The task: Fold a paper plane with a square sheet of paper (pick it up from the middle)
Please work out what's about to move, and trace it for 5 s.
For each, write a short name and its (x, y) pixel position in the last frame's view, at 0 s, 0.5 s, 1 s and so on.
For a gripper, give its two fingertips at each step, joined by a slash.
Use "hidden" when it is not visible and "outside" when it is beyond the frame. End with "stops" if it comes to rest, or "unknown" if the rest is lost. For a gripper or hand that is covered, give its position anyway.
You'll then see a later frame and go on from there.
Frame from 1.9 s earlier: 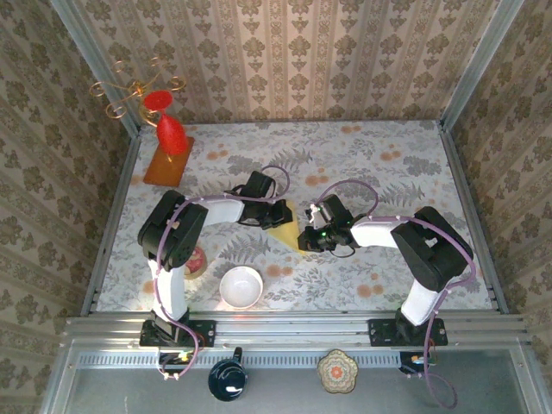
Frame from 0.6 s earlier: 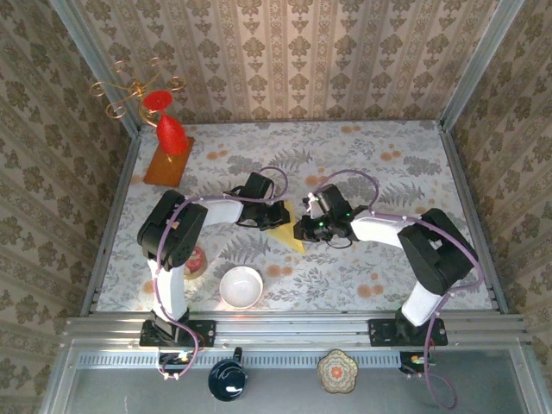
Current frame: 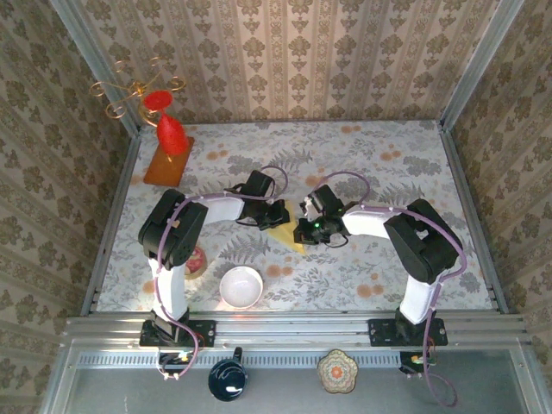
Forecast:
robot's left gripper: (287, 222)/(288, 222) (287, 222)/(287, 222) (287, 222)/(287, 222) (287, 222)/(287, 222) (287, 222)/(288, 222) (287, 220)/(288, 220) (292, 229)/(293, 229) (290, 228)/(291, 228) (270, 212)/(270, 211) (264, 207)/(265, 207) (250, 197)/(253, 196)
robot's right gripper: (296, 240)/(297, 240) (301, 247)/(302, 247) (309, 256)/(310, 256) (298, 235)/(299, 235) stops

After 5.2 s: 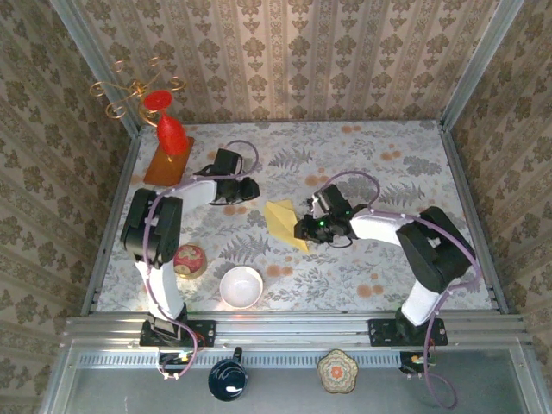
yellow folded paper: (284, 223) (285, 223) (285, 223) (285, 206) (283, 188) (284, 179) (286, 175) (280, 179) (258, 179) (257, 187) (256, 192)
robot's left gripper: (251, 195)/(257, 193) (256, 212)/(269, 207) (257, 218)/(269, 212) (257, 211)/(269, 204) (277, 193)/(285, 188) (289, 186)/(292, 185) (290, 186)/(292, 185) (285, 190)/(286, 190) (266, 189)/(267, 189) (258, 201)/(259, 202) (259, 205)/(264, 208)
robot's right gripper: (296, 234)/(302, 235) (299, 216)/(309, 217) (291, 216)/(297, 217) (292, 209)/(292, 209) (293, 176)/(294, 176) (294, 172)/(294, 172) (296, 170)/(297, 171) (309, 168)/(316, 174) (332, 176)/(343, 181) (343, 181)/(354, 188) (345, 183)/(357, 189)

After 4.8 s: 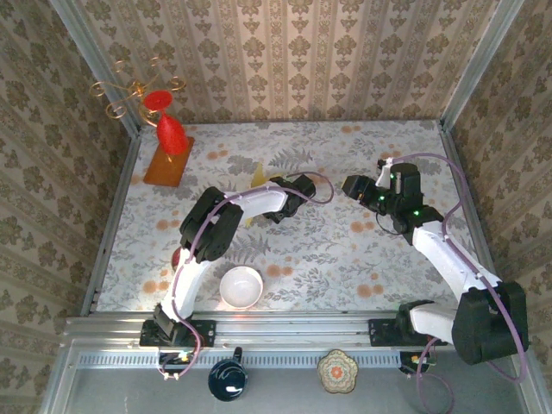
yellow folded paper: (256, 192) hidden (269, 201) (268, 201) (277, 201) (294, 211) (298, 214) stops
robot's left gripper: (258, 203)/(260, 206) (265, 206)/(272, 211) (267, 207)/(283, 209) (250, 206)/(265, 204) (256, 206)/(269, 204) (281, 224)/(287, 222) (282, 225)/(285, 224) (282, 225)/(285, 224) (282, 226)/(285, 224) (280, 226)/(284, 224) (274, 219)/(285, 216)
robot's right gripper: (345, 182)/(357, 189) (345, 183)/(356, 190) (343, 184)/(355, 192) (340, 186)/(352, 195) (333, 198)/(345, 207) (312, 229)/(322, 237) (308, 226)/(313, 231) (306, 222)/(311, 227) (305, 220)/(309, 225) (305, 218)/(306, 219) (312, 213)/(312, 213)

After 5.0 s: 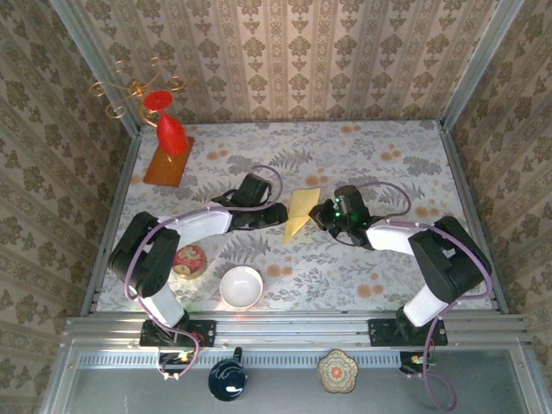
yellow folded paper: (300, 211) (310, 211) (315, 213) (317, 211) (318, 211) (319, 215) (318, 216) (316, 215) stops
robot's left gripper: (274, 219)/(285, 216) (290, 214)/(305, 222) (301, 219)/(313, 231) (307, 225)/(316, 237) (307, 228)/(312, 235) (308, 230)/(310, 233) (304, 232)/(305, 233) stops
robot's right gripper: (311, 213)/(312, 213) (320, 214)/(320, 215) (324, 216)/(324, 217) (325, 215)/(325, 216) (325, 215)/(325, 216) (325, 210)/(332, 222) (337, 206)/(348, 219) (332, 222)/(347, 231) (319, 220)/(335, 226) stops

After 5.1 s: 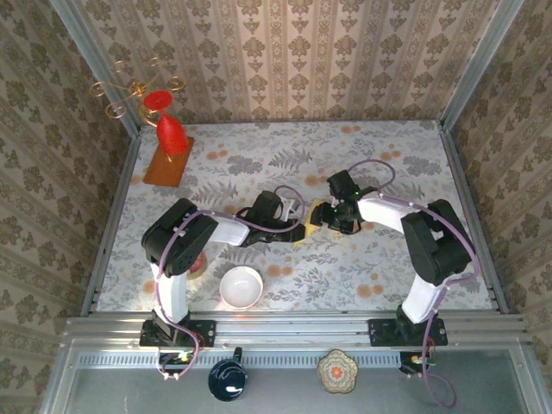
robot's left gripper: (305, 234)/(306, 234) (305, 233)/(306, 233) (306, 233)/(306, 233) (305, 232)/(306, 232) (305, 233)/(306, 232) (305, 233)/(306, 232) (305, 233)/(306, 232) (305, 233)/(306, 232) (304, 233)/(306, 232) (303, 233)/(306, 233) (295, 240)/(299, 239)
robot's right gripper: (317, 222)/(335, 227) (324, 213)/(339, 219) (324, 209)/(336, 215) (316, 215)/(322, 219) (309, 211)/(314, 213) (308, 213)/(313, 215) (309, 215)/(314, 217) stops

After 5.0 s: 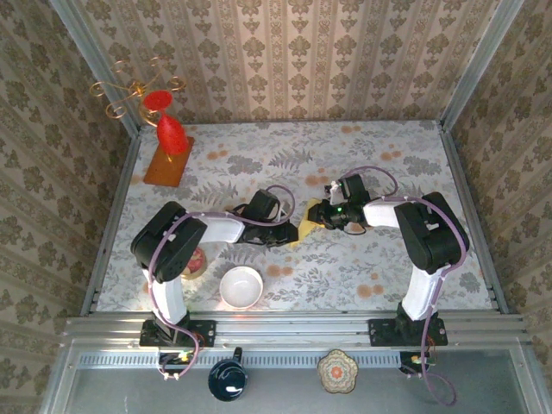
yellow folded paper: (310, 217) (307, 219) (302, 219) (298, 217) stops
robot's left gripper: (296, 240)/(299, 239) (293, 242)/(297, 240) (289, 243)/(293, 243) (292, 242)/(295, 242) (293, 242)/(295, 242) (292, 243)/(293, 243) (291, 243)/(292, 244) (291, 243)/(292, 243) (287, 239)/(292, 239) (285, 245)/(291, 245) (285, 247)/(288, 247)
robot's right gripper: (308, 218)/(313, 220) (307, 218)/(312, 220) (307, 214)/(312, 216) (307, 213)/(319, 217) (301, 216)/(315, 218) (306, 212)/(320, 214) (304, 212)/(317, 214) (297, 212)/(311, 213) stops

